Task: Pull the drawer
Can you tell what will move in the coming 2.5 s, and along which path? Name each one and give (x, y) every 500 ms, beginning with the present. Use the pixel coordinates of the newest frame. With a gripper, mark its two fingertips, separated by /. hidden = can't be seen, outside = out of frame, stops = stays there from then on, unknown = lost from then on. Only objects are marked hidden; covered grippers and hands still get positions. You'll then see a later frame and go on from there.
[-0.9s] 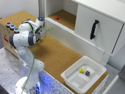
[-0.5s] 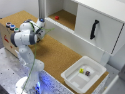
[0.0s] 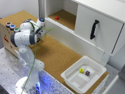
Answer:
wooden drawer with black handle: (32, 37) (32, 37) (33, 38) (35, 39) (36, 40) (37, 41)
gripper: (38, 36)/(37, 35) (38, 37)/(37, 36) (41, 38)/(40, 37) (44, 41)/(43, 39) (48, 43)/(47, 41) (49, 44)/(47, 41)

